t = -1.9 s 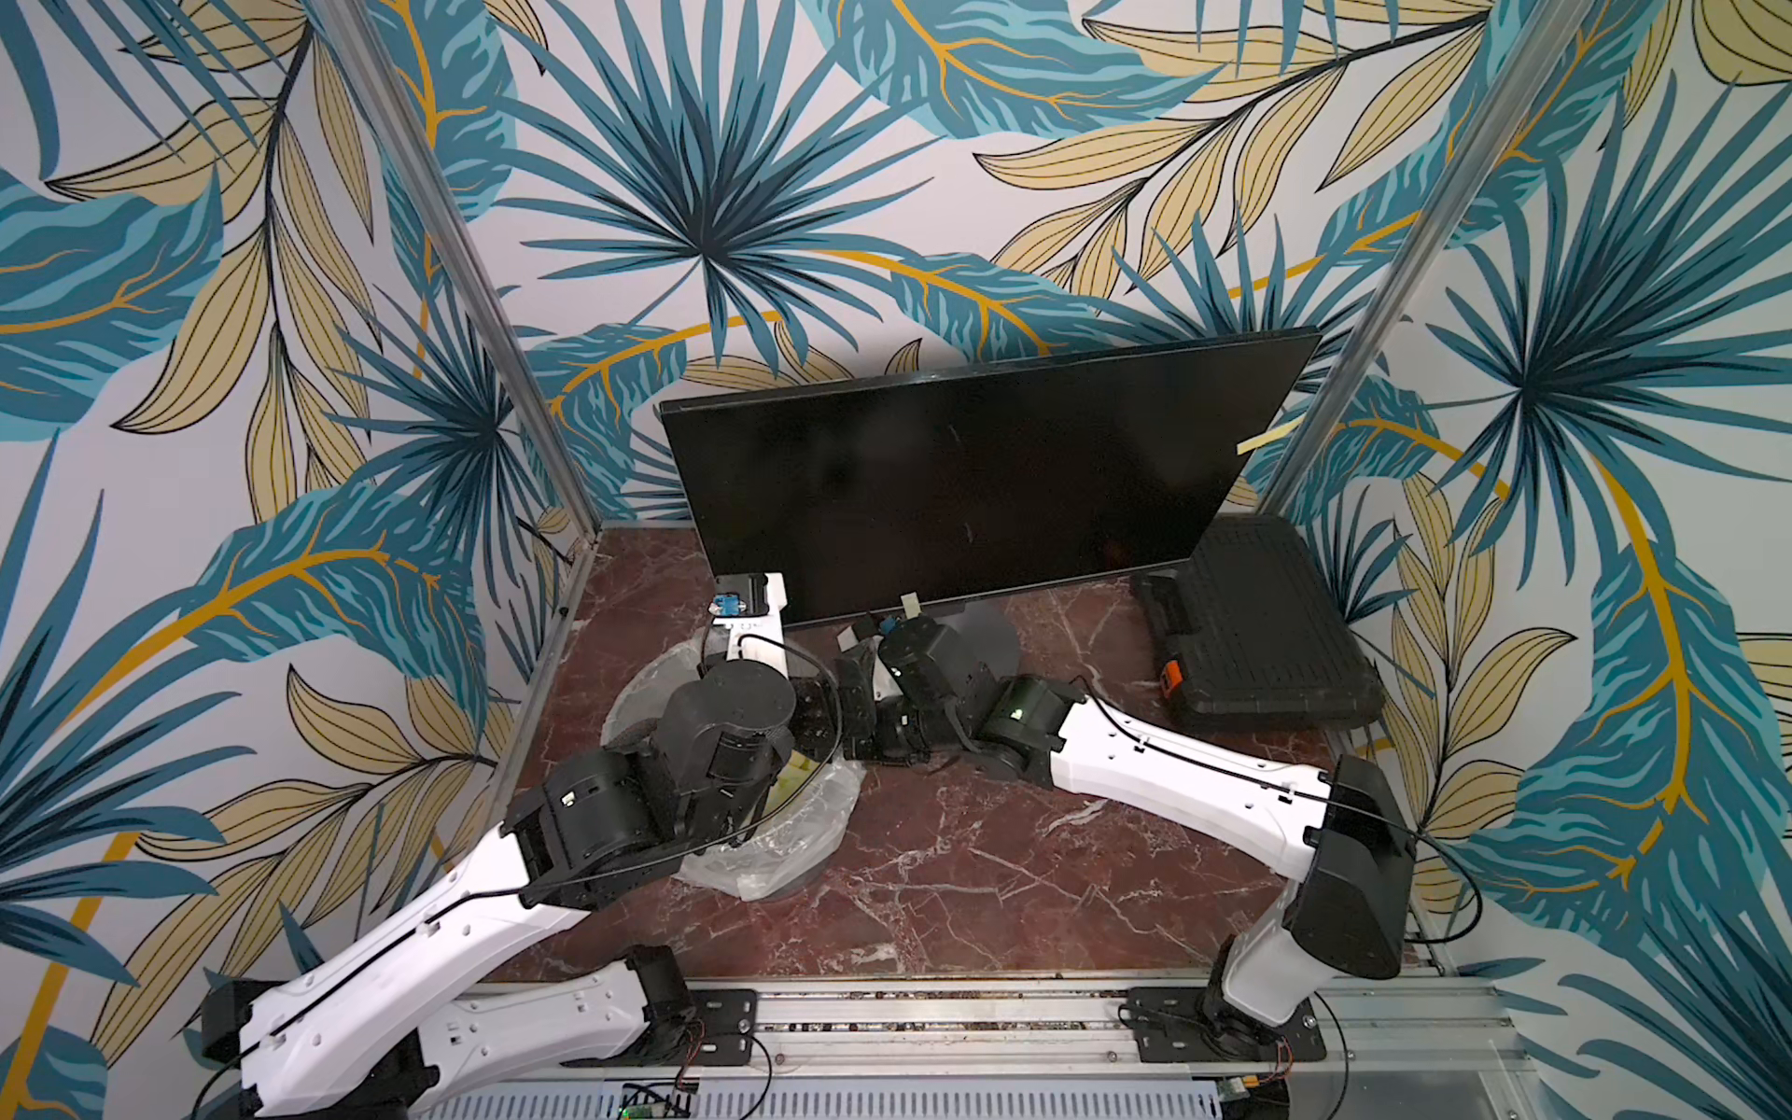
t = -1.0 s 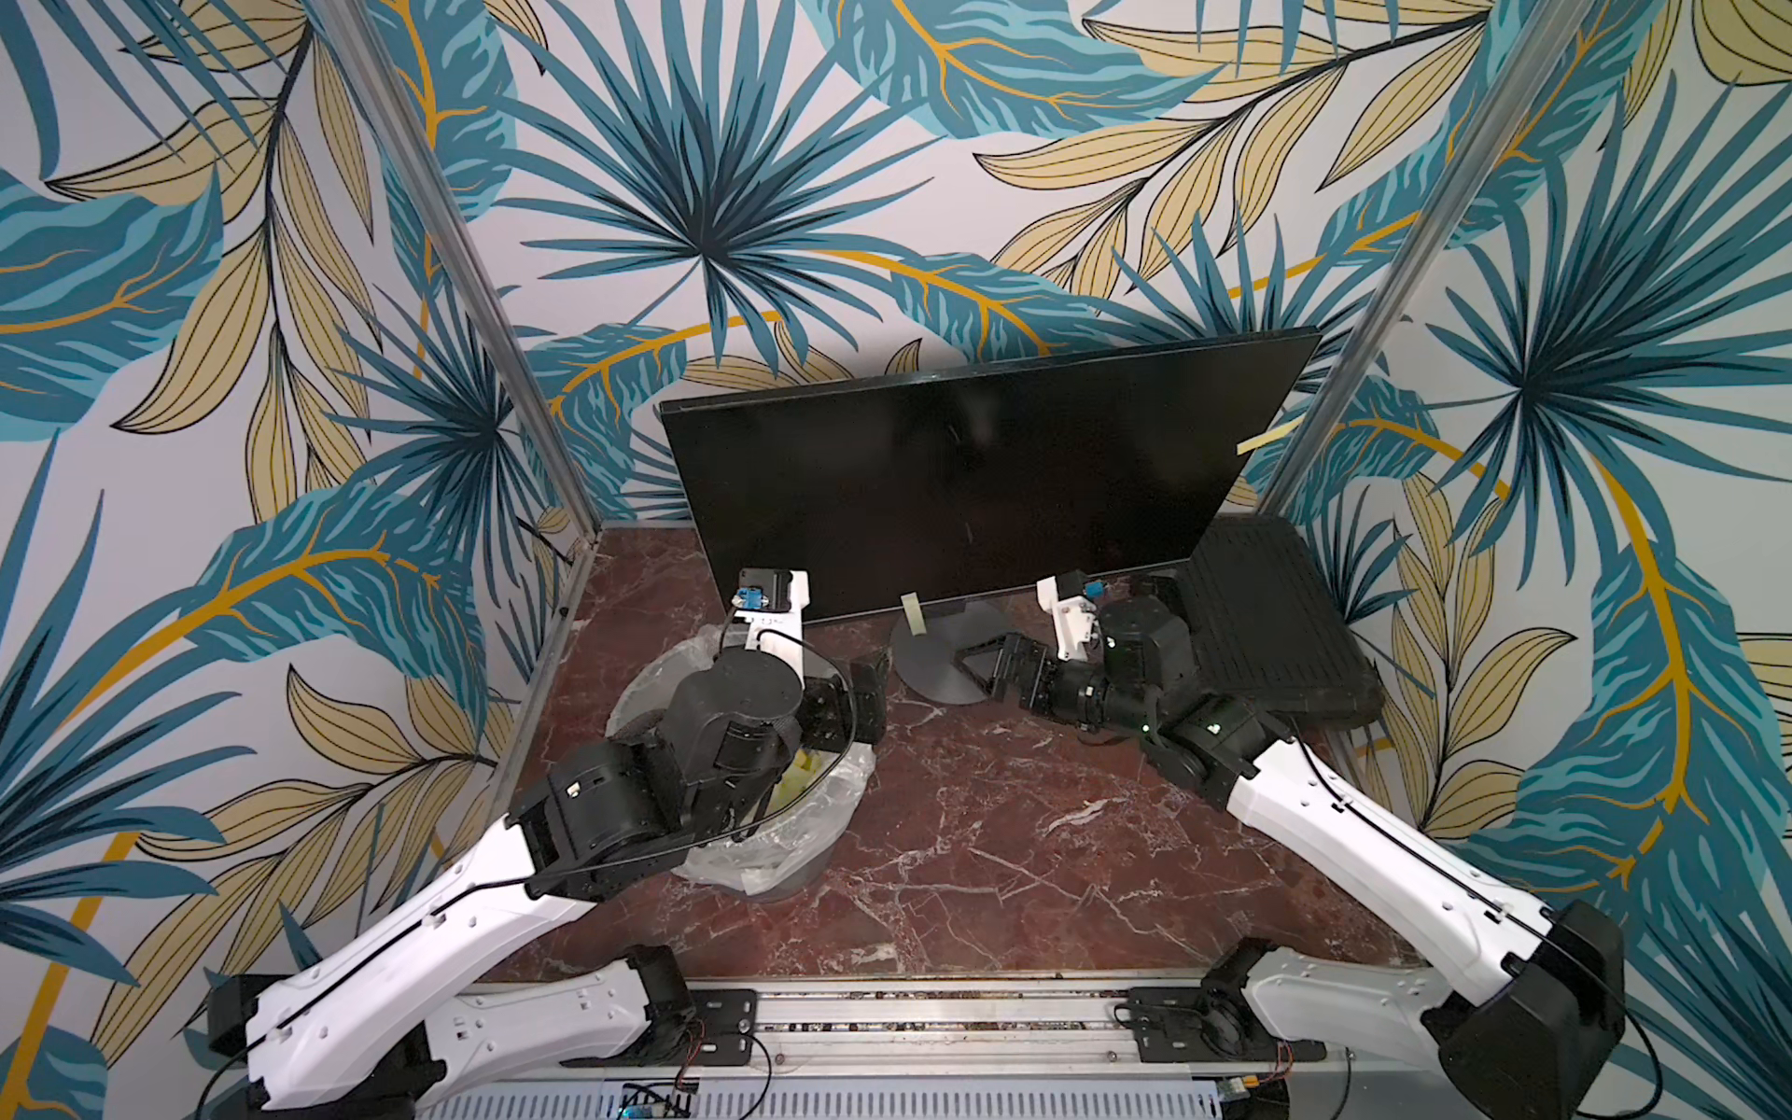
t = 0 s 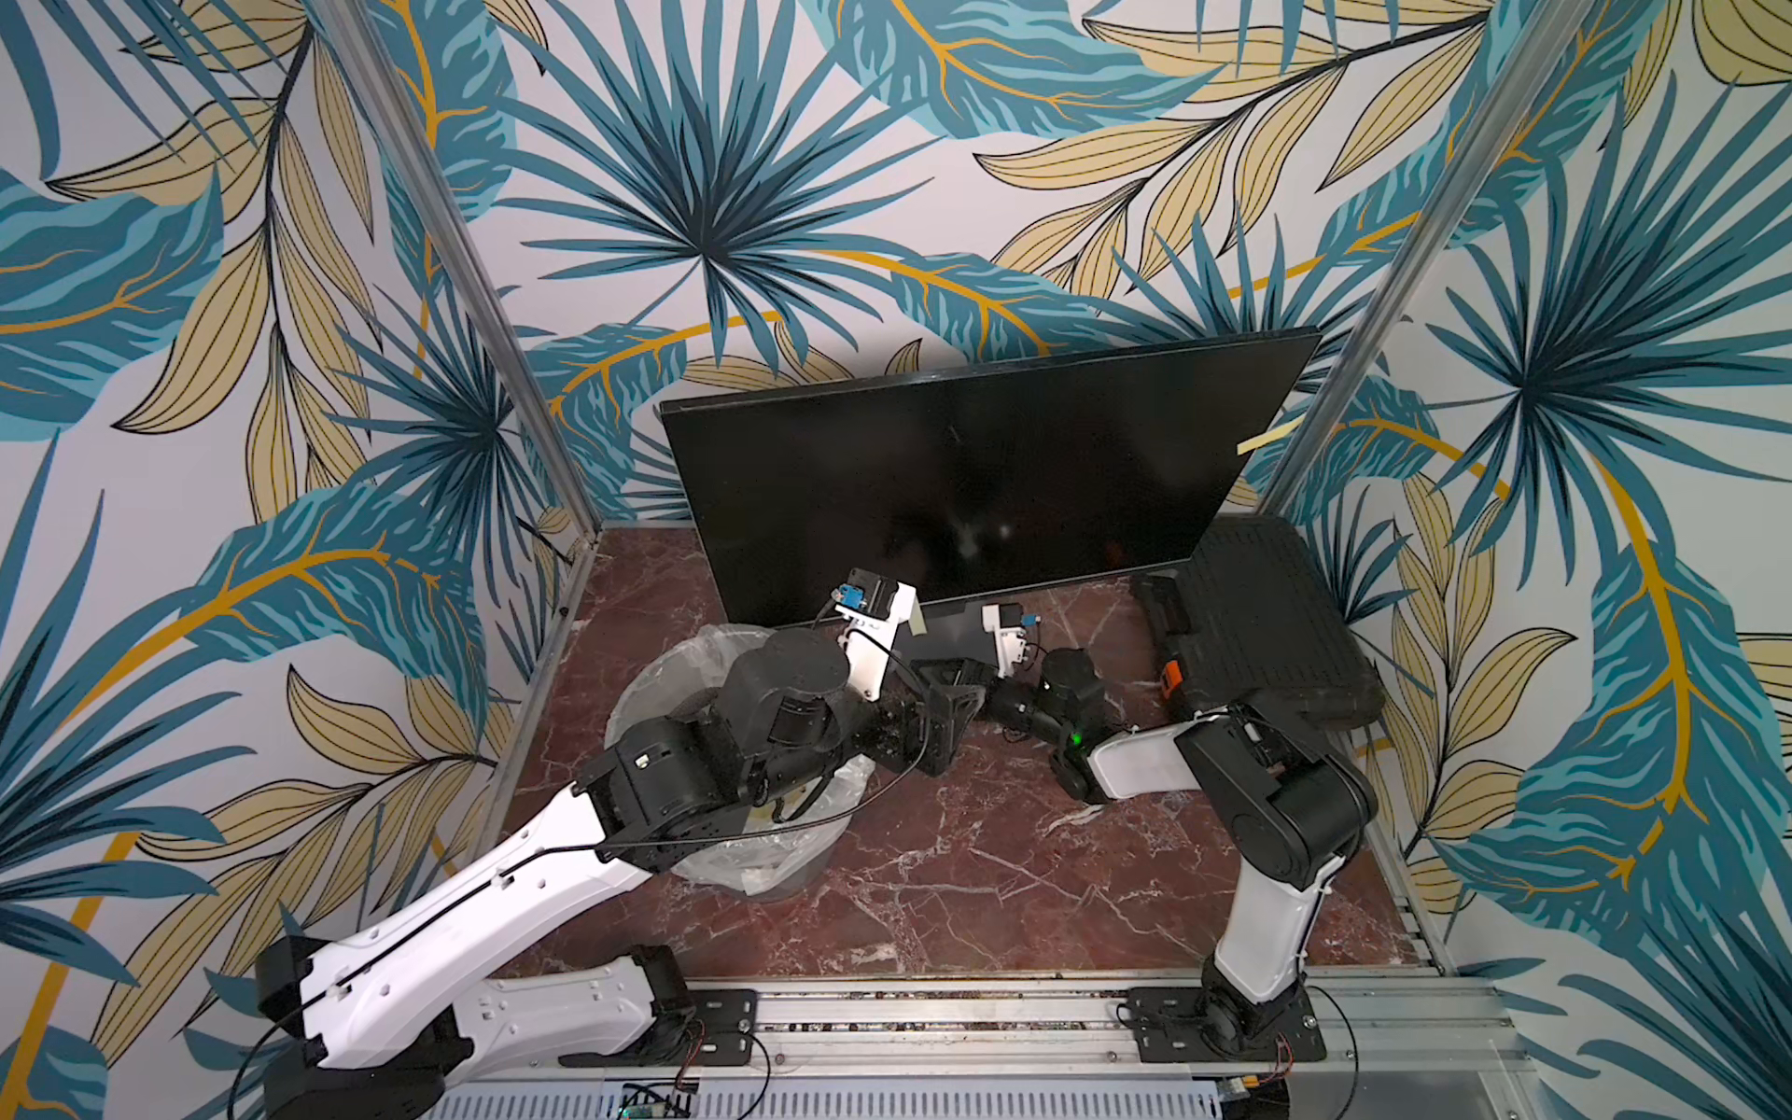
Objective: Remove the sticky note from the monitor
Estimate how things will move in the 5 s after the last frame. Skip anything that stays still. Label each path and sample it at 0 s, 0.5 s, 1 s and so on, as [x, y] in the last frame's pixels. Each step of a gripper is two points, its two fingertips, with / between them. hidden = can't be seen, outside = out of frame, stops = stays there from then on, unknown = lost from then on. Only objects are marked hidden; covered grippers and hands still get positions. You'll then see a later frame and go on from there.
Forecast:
pale green sticky note: [913, 613] [913, 613] [913, 613] hidden [958, 776] stops
yellow sticky note: [1268, 437] [1268, 437] [1268, 437] [1268, 437] [1201, 526] [1160, 651] hidden hidden hidden hidden hidden
robot's left gripper: [901, 659]/[980, 694] [896, 657]/[976, 690] [896, 659]/[975, 692] [896, 663]/[974, 695] [898, 665]/[976, 697] [897, 667]/[975, 699] [895, 670]/[972, 703] [895, 667]/[973, 700] [877, 669]/[955, 702] [857, 662]/[937, 696] [786, 646]/[875, 672]
robot's right gripper: [915, 661]/[935, 662] [902, 633]/[919, 634] [898, 633]/[914, 632] [910, 628]/[921, 627] [923, 624]/[942, 625] [937, 653]/[956, 655] [955, 660]/[978, 661] [954, 672]/[981, 677] [955, 667]/[984, 672] [948, 653]/[981, 657] [955, 646]/[995, 653]

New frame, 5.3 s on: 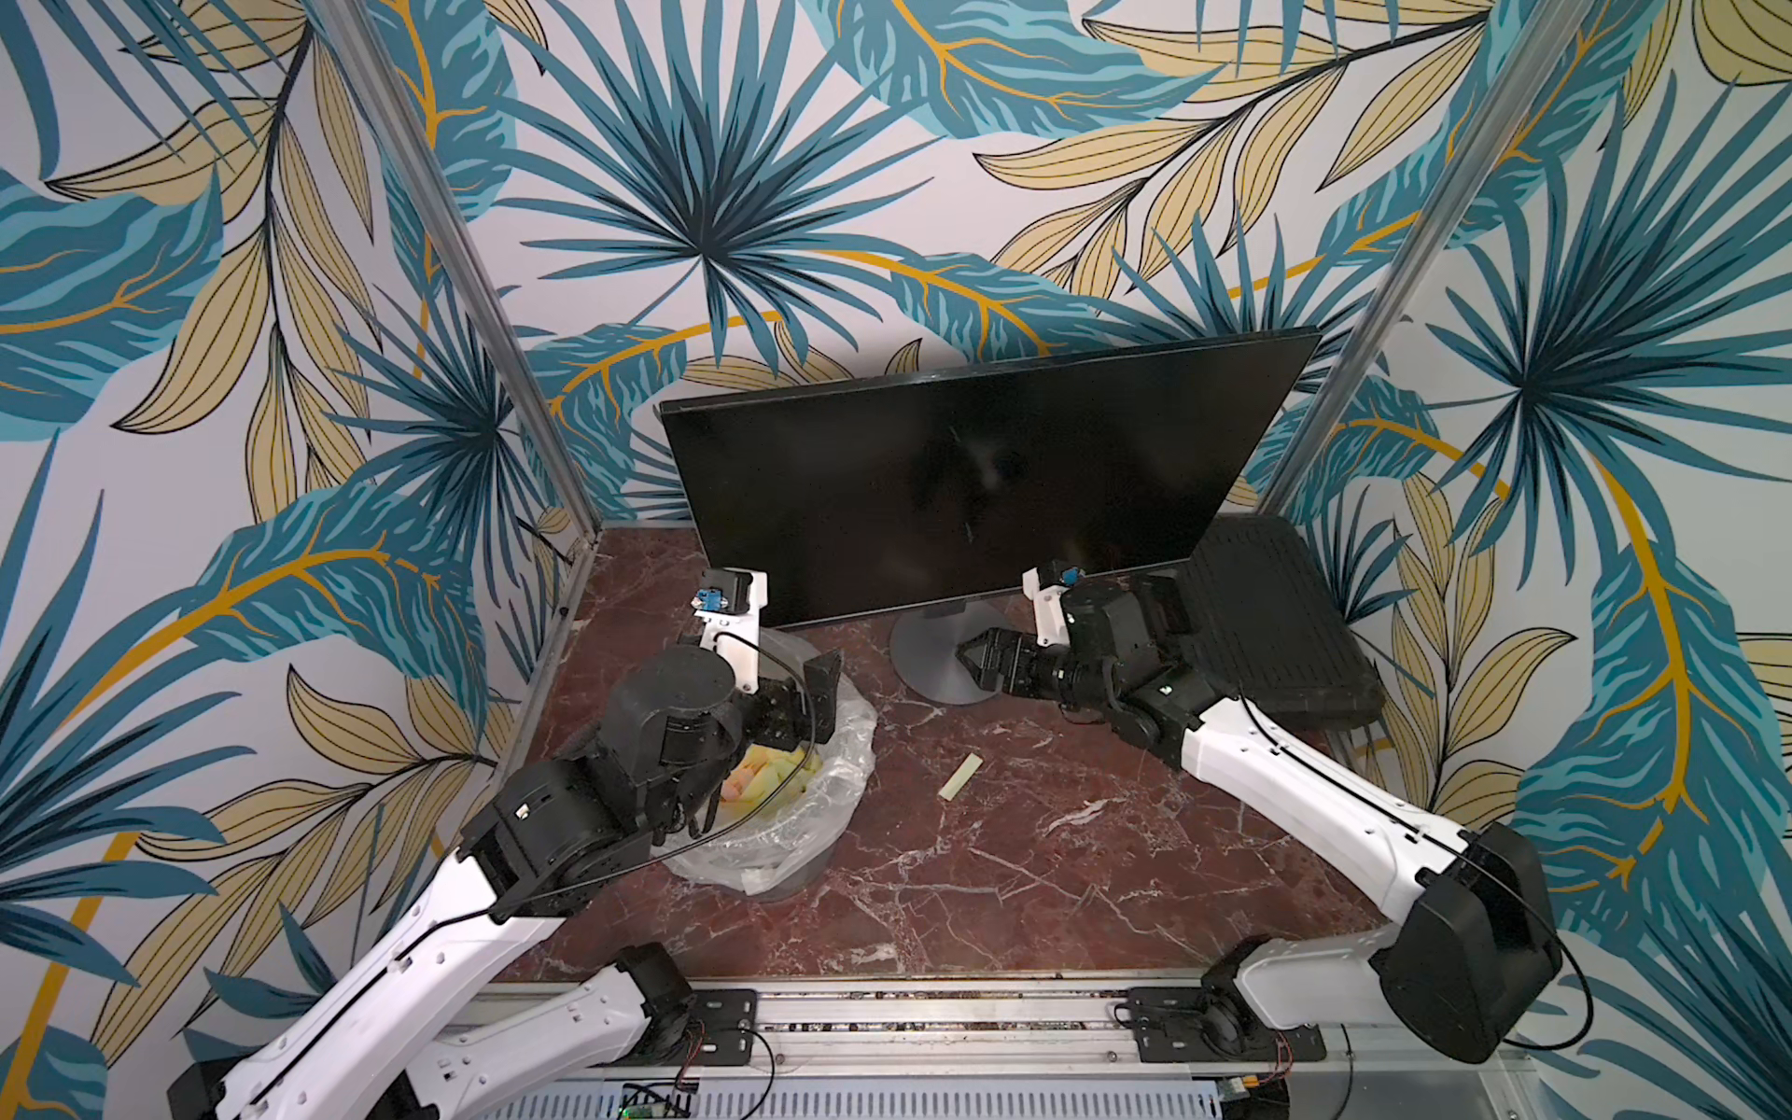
robot's right gripper: [961, 645]/[1009, 651] [949, 671]/[1011, 664] [931, 743]/[994, 728] [919, 780]/[984, 752] [927, 791]/[985, 760] [932, 786]/[987, 759] [937, 784]/[983, 760] [954, 774]/[966, 768] [959, 771]/[959, 771] [939, 761]/[975, 743] [946, 798]/[988, 766]

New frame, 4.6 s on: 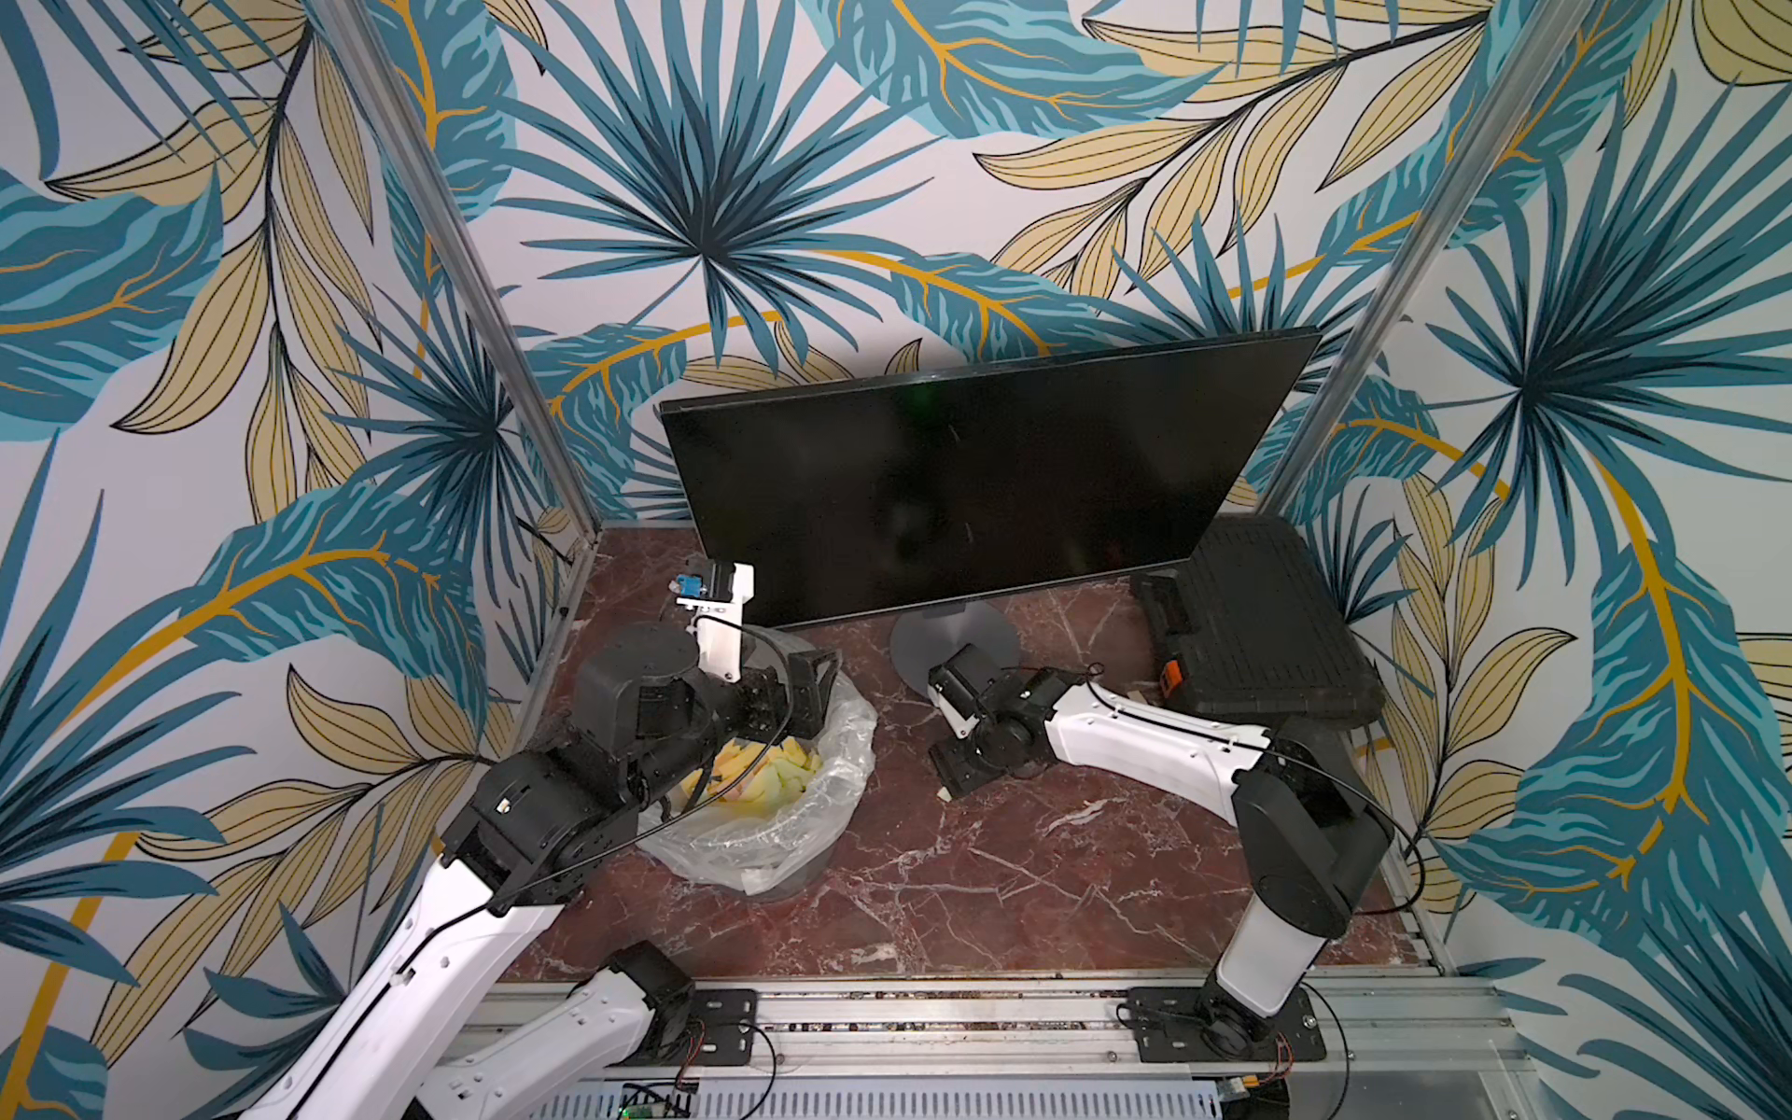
pale green sticky note: [958, 776] hidden hidden hidden hidden hidden hidden hidden hidden [767, 781] [767, 781]
robot's left gripper: [755, 642]/[838, 654] [755, 642]/[838, 654] [757, 643]/[840, 654] [757, 643]/[840, 654] [757, 643]/[840, 654] [750, 641]/[834, 652] [693, 640]/[784, 638] [633, 645]/[726, 628] [620, 658]/[712, 633] [603, 664]/[694, 636] [641, 661]/[728, 647]
robot's right gripper: [939, 770]/[980, 749] [946, 803]/[987, 769] [938, 796]/[978, 760] [939, 790]/[965, 767] [951, 774]/[951, 774] [958, 750]/[958, 749] [907, 671]/[907, 671] [823, 672]/[823, 672] [752, 739]/[774, 707] [754, 746]/[797, 687] [824, 717]/[881, 659]

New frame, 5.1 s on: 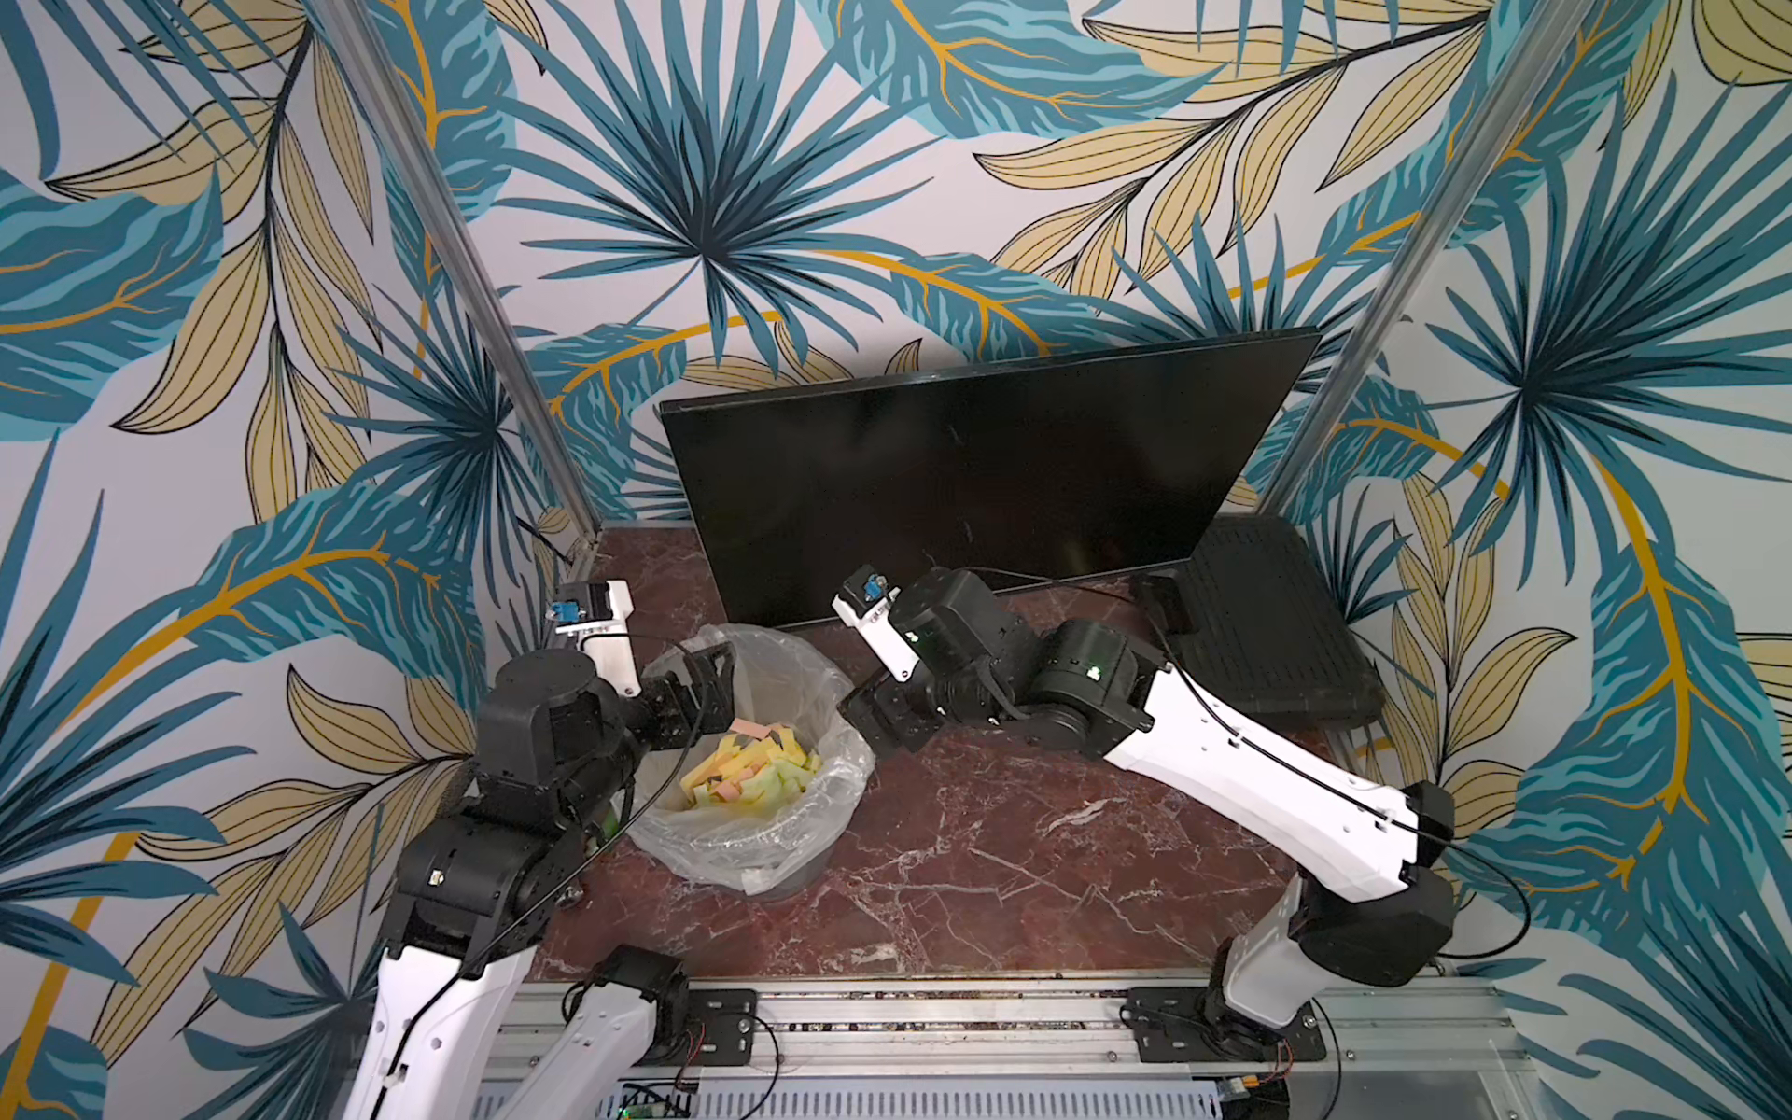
yellow sticky note: hidden hidden hidden hidden hidden hidden hidden [1130, 707] hidden hidden [837, 647]
robot's left gripper: [644, 661]/[731, 649] [643, 681]/[730, 669] [697, 668]/[773, 667] [727, 662]/[800, 665] [727, 658]/[800, 662] [727, 655]/[800, 660] [726, 652]/[800, 657] [719, 650]/[794, 654] [712, 643]/[788, 647] [704, 643]/[782, 646] [662, 647]/[747, 639]
robot's right gripper: [839, 706]/[897, 651] [968, 663]/[1034, 639] [1077, 717]/[1141, 725] [1111, 727]/[1171, 747] [1112, 706]/[1166, 730] [1097, 688]/[1145, 713] [1105, 693]/[1152, 712] [1113, 699]/[1136, 706] [1122, 705]/[1122, 705] [1109, 680]/[1110, 680] [949, 639]/[949, 639]

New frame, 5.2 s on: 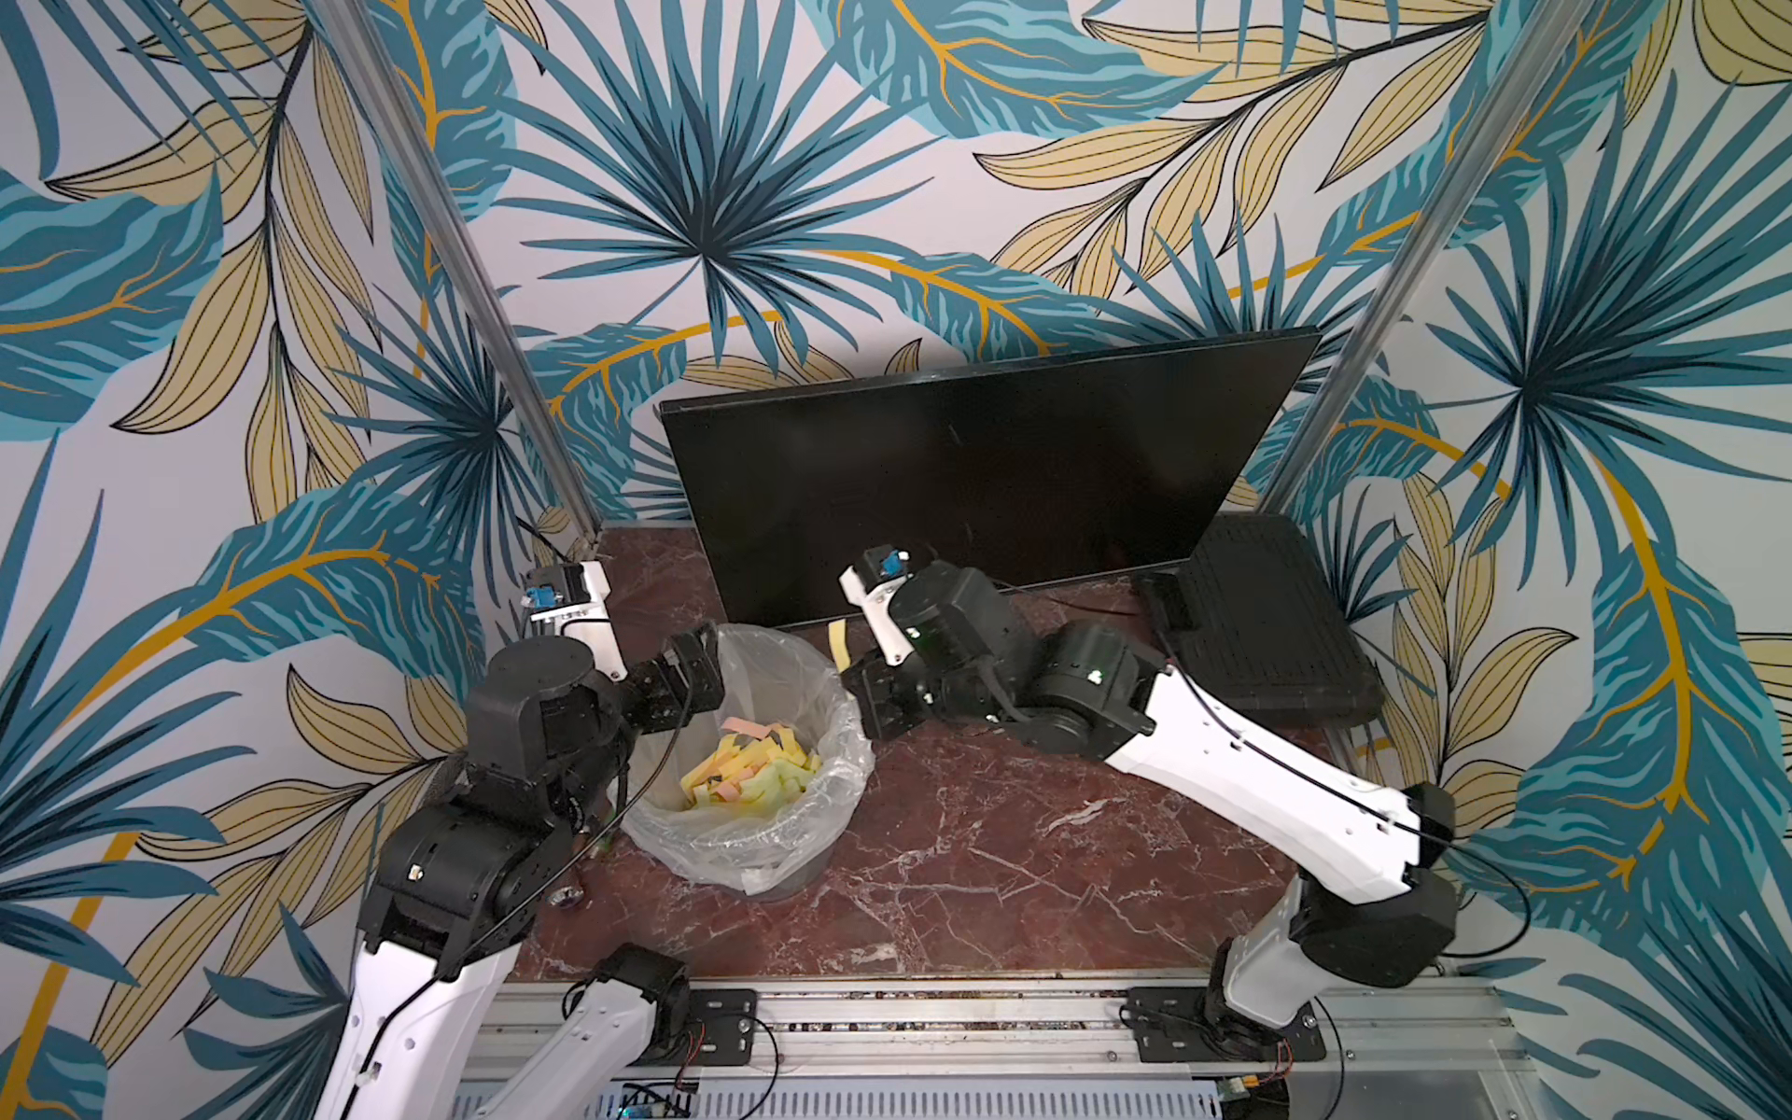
pale green sticky note: [767, 781] [767, 781] [768, 781] [780, 783] [798, 786] [808, 788] [843, 783] [919, 746] stops
yellow sticky note: [837, 647] [769, 710] [721, 758] [733, 764] [750, 769] [760, 772] [794, 767] [873, 727] stops
bin with clear plastic liner: [739, 762] [739, 762] [741, 762] [757, 762] [777, 764] [791, 766] [834, 760] [915, 726] stops
robot's left gripper: [621, 645]/[714, 625] [505, 642]/[596, 590] [537, 723]/[599, 656] [600, 737]/[639, 669] [626, 750]/[662, 684] [630, 749]/[668, 685] [631, 745]/[670, 683] [627, 736]/[670, 676] [611, 687]/[676, 642] [589, 679]/[668, 652] [606, 681]/[684, 669]
robot's right gripper: [845, 675]/[845, 675] [735, 734]/[773, 705] [748, 717]/[797, 679] [826, 698]/[880, 659] [849, 707]/[902, 674] [860, 694]/[870, 688] [903, 667]/[910, 664] [980, 674]/[1021, 662] [1052, 616]/[1137, 610] [1299, 621]/[1381, 673] [1245, 666]/[1312, 707]

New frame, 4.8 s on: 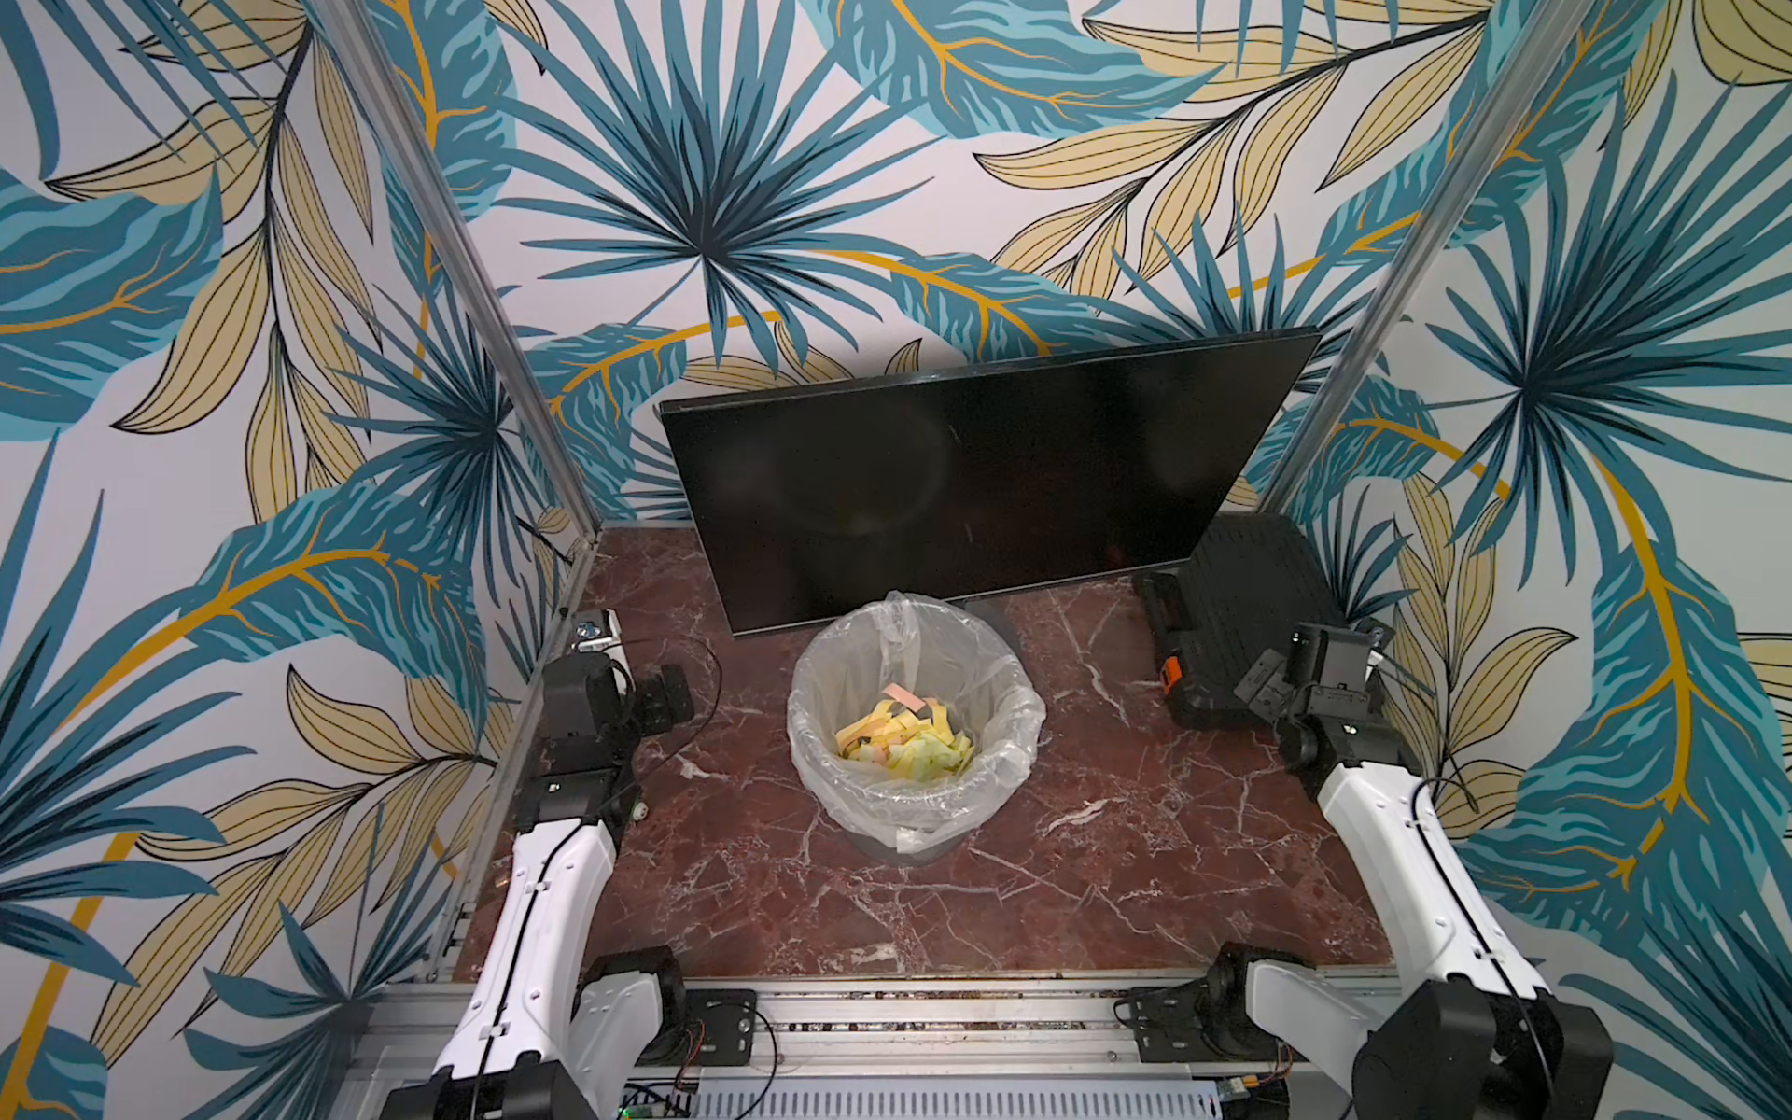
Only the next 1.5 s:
robot's left gripper: [594, 682]/[675, 666] [634, 680]/[707, 672] [696, 667]/[765, 677] [689, 664]/[758, 672]
robot's right gripper: [1279, 670]/[1351, 718] [1202, 669]/[1265, 702] [1133, 658]/[1202, 666] [1134, 656]/[1203, 663]

